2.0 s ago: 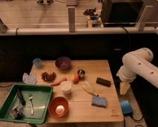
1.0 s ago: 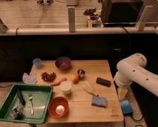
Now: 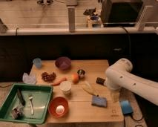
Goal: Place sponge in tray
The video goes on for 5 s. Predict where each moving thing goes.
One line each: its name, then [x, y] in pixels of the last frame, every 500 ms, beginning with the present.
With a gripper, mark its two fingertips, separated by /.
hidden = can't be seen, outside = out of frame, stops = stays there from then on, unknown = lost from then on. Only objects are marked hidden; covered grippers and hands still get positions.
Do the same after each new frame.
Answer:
robot's right gripper: [114, 100]/[105, 83] [111, 101]/[101, 85] [109, 103]/[99, 87] [107, 104]/[97, 89] [106, 105]/[95, 90] [105, 106]/[94, 92] [104, 106]/[93, 92] [101, 105]/[93, 93] [98, 100]/[94, 95] [96, 96]/[94, 94] [97, 102]/[91, 92]

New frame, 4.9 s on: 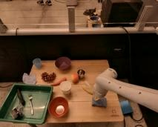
robot's right gripper: [97, 102]/[91, 92] [96, 101]/[91, 93] [96, 100]/[91, 92] [93, 95]/[92, 93] [96, 99]/[91, 90] [97, 98]/[94, 92] [97, 98]/[95, 95] [97, 99]/[96, 96] [98, 101]/[95, 97] [98, 101]/[95, 97] [98, 103]/[95, 97]

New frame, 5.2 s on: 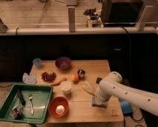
blue sponge: [99, 102] [99, 102] [99, 102] [99, 102] [99, 102] [99, 102] [99, 102] [99, 100] [98, 98] stops
robot's right gripper: [98, 104]/[95, 97] [100, 107]/[93, 95] [99, 107]/[93, 97] [100, 109]/[92, 95] [100, 109]/[91, 94] [100, 109]/[91, 94] [100, 108]/[92, 93] [98, 104]/[93, 95] [94, 98]/[93, 95] [93, 94]/[93, 93] [95, 97]/[91, 89]

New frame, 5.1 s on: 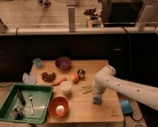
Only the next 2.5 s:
robot's right gripper: [95, 98]/[90, 88] [95, 99]/[90, 88] [95, 99]/[90, 87] [94, 94]/[92, 88] [95, 96]/[91, 87] [94, 96]/[91, 88]

